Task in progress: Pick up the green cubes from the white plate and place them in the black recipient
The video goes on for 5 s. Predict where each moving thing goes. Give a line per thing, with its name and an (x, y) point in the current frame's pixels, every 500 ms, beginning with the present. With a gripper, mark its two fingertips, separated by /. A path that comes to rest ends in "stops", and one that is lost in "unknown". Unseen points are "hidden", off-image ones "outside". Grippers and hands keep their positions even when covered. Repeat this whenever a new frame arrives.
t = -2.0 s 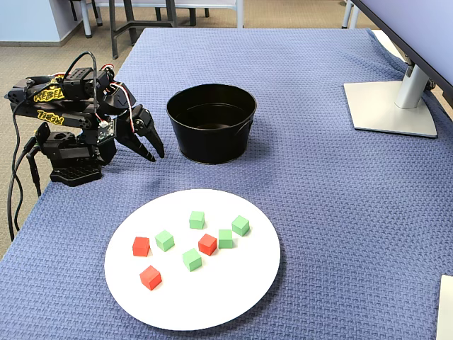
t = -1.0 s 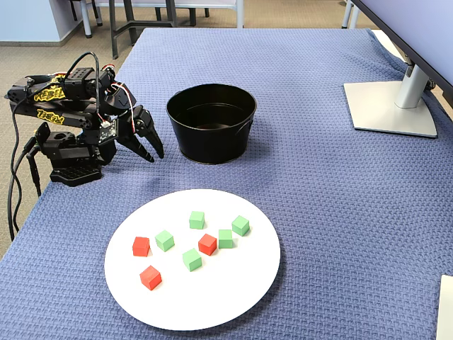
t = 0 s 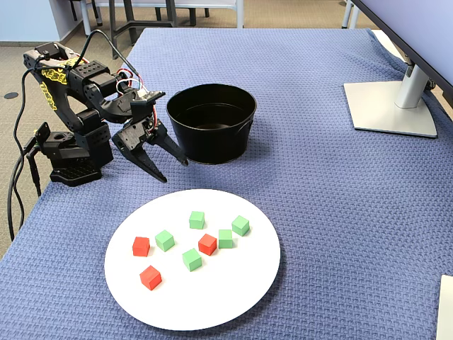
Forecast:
green cube: (197, 220) (197, 220) (197, 220) (197, 220) (197, 220) (197, 220) (196, 220) (193, 220) (187, 203) (188, 126) (200, 121)
gripper: (170, 184)/(183, 174) (171, 209)/(189, 199) (175, 221)/(195, 212) (173, 201)/(191, 202) (184, 210)/(201, 211) (187, 217)/(202, 219) (188, 223)/(199, 224) (189, 224)/(192, 224) (188, 214)/(190, 214) (182, 130)/(185, 129) (199, 96)/(202, 94)

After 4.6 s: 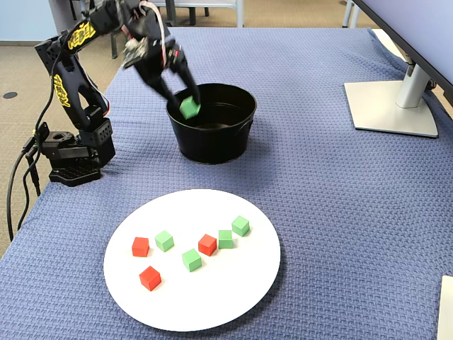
green cube: (189, 108) (203, 124) (211, 133) stops
green cube: (164, 240) (164, 240) (164, 240) (164, 240) (164, 240) (164, 240) (164, 240) (164, 240) (164, 240) (163, 240) (149, 213)
gripper: (186, 113)/(189, 112) (201, 95)/(211, 89) (196, 127)/(198, 126) (168, 205)/(183, 205) (152, 214)/(164, 225) (154, 221)/(164, 232) (159, 231)/(172, 242) (161, 238)/(174, 248) (161, 241)/(171, 248) (161, 240)/(163, 241) (148, 214)/(150, 215)

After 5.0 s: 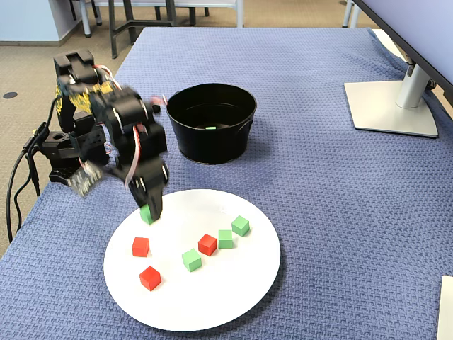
green cube: (149, 213) (175, 160) (201, 106) (233, 128) (233, 128) (233, 128) (233, 128) (233, 128) hidden hidden hidden
gripper: (148, 214)/(150, 215) (171, 143)/(173, 143) (204, 101)/(207, 101) (209, 93)/(230, 83) (194, 175)/(212, 171) (194, 214)/(211, 205) (214, 218)/(230, 209) (227, 215)/(240, 207) (233, 221)/(245, 213) (237, 228)/(249, 220) (239, 234)/(250, 225)

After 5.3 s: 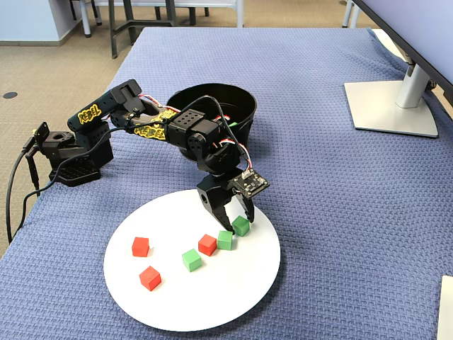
green cube: (241, 225) (239, 224) (221, 179) (205, 142) (198, 129) (197, 130) hidden hidden hidden hidden hidden
gripper: (238, 235)/(247, 229) (239, 235)/(241, 233) (222, 187)/(225, 185) (205, 115)/(207, 114) (201, 91)/(208, 81) (218, 129)/(224, 123) (205, 198)/(221, 188) (211, 210)/(227, 197) (206, 223)/(222, 210) (209, 235)/(221, 221) (223, 227)/(231, 214)

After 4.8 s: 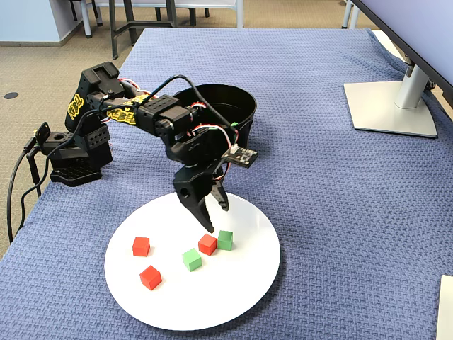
gripper: (215, 234)/(226, 221) (231, 219)/(237, 206) (233, 221)/(239, 209) (236, 231)/(242, 218) (235, 240)/(242, 226) (228, 245)/(236, 230) (226, 247)/(235, 233) (228, 248)/(237, 233) (227, 253)/(236, 238) (226, 254)/(230, 247) (227, 254)/(228, 252)

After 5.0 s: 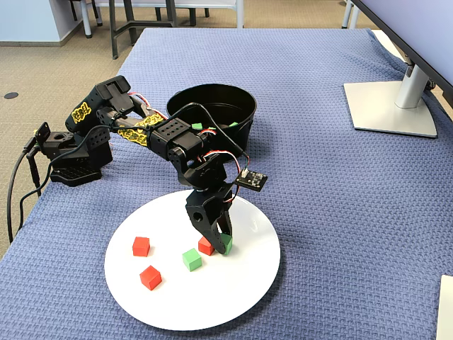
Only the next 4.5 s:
green cube: (224, 244) (223, 234) (233, 180) (247, 111) (229, 87) hidden hidden hidden hidden hidden
gripper: (227, 254)/(228, 252) (223, 250)/(225, 248) (238, 193)/(240, 191) (252, 114)/(253, 112) (228, 93)/(230, 91) (236, 98)/(245, 84) (250, 156)/(271, 138) (223, 208)/(246, 191) (203, 251)/(227, 234) (184, 275)/(210, 258)

